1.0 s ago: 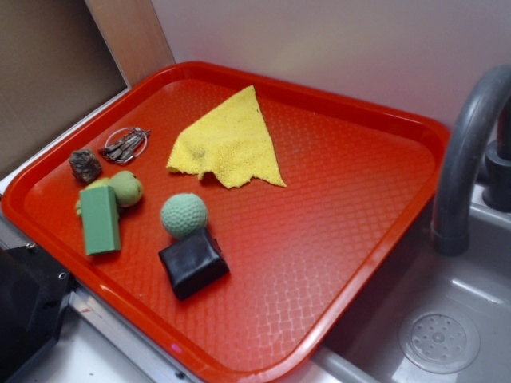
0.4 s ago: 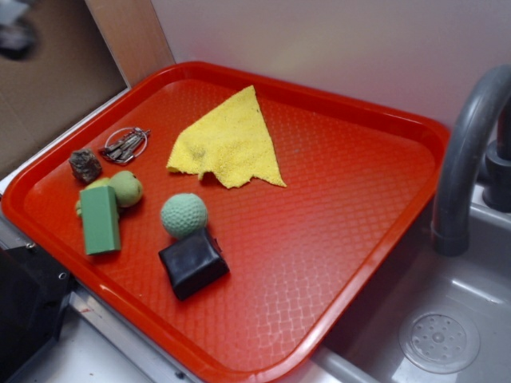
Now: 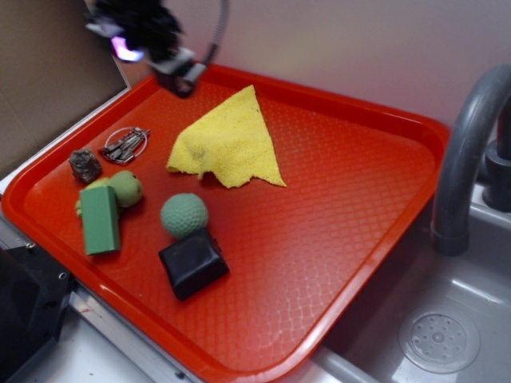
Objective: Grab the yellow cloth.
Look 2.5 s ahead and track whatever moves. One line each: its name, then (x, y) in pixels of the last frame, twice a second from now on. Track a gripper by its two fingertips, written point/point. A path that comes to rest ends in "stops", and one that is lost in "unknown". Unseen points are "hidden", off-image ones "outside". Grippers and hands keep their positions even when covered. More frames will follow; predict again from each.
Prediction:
yellow cloth: (230, 144) (230, 144) (214, 145) (201, 133) (205, 111) (209, 93)
gripper: (128, 59)/(180, 94) (200, 101)/(243, 138) (205, 130)/(238, 160) (190, 118)/(215, 140) (192, 89)/(215, 106) (194, 65)/(214, 78)

